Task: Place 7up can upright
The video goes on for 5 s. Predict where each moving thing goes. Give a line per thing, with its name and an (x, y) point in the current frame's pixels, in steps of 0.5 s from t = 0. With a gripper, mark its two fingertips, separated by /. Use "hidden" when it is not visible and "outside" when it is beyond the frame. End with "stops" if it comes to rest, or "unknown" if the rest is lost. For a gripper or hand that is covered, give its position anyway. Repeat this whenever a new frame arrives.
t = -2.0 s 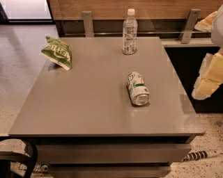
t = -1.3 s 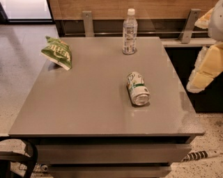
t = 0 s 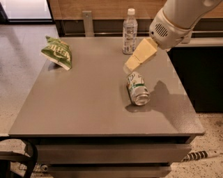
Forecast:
white and green 7up can: (138, 89) (138, 89) (138, 89) (138, 89) (138, 89) (138, 89) (138, 89) (136, 89) (137, 88) (142, 84) (152, 75)
robot gripper with yellow fingers: (126, 71)/(168, 50) (123, 74)/(171, 59) (118, 76)/(169, 64) (111, 79)/(163, 69) (108, 85)/(160, 76) (112, 92)/(158, 84) (126, 99)/(152, 93) (124, 99)/(148, 93) (125, 98)/(149, 92) (130, 94)/(153, 87) (139, 85)/(159, 77)

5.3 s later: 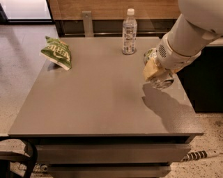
white and green 7up can: (159, 69) (164, 66) (169, 63) (167, 59) (166, 58) (168, 53) (163, 52) (155, 53) (151, 54) (144, 66) (137, 76)
robot gripper with yellow fingers: (146, 79)/(163, 71) (150, 75)/(161, 67) (154, 71)/(159, 63) (151, 66)/(157, 60) (149, 65)/(155, 58) (151, 59)/(158, 53) (147, 59)/(158, 50) (141, 62)/(156, 49) (139, 65)/(155, 50) (132, 76)/(149, 62) (124, 84)/(142, 72)

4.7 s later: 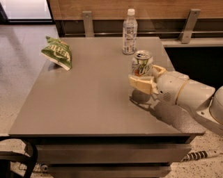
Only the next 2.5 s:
white and green 7up can: (142, 70) (134, 79) (131, 84) (130, 85) stops
robot gripper with yellow fingers: (129, 79)/(146, 66) (122, 87)/(139, 75) (119, 91)/(137, 79) (118, 92)/(137, 81) (117, 93)/(136, 82) (116, 93)/(137, 82)

